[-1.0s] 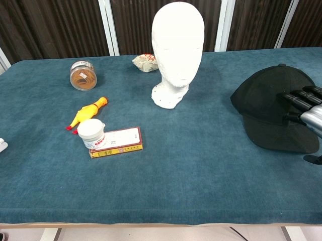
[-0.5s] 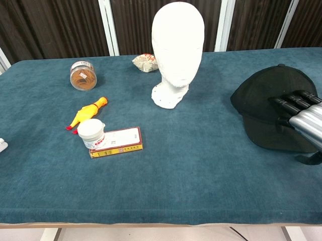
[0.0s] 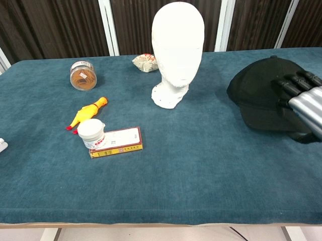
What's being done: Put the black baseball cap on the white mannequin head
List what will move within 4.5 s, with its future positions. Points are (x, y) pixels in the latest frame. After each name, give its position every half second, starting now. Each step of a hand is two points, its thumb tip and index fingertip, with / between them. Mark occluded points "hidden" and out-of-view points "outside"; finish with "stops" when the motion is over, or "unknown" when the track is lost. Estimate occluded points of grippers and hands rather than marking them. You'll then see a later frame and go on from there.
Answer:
black baseball cap: (270, 94) (261, 81) (263, 70) (281, 32) (281, 7) hidden (174, 5) (180, 24) (184, 34) (185, 35)
right robot hand: (289, 134)/(278, 105) (287, 99)/(284, 91) (282, 86)/(288, 75) outside outside outside (205, 15)/(179, 1) (203, 40)/(183, 24) (233, 60)/(207, 7) outside

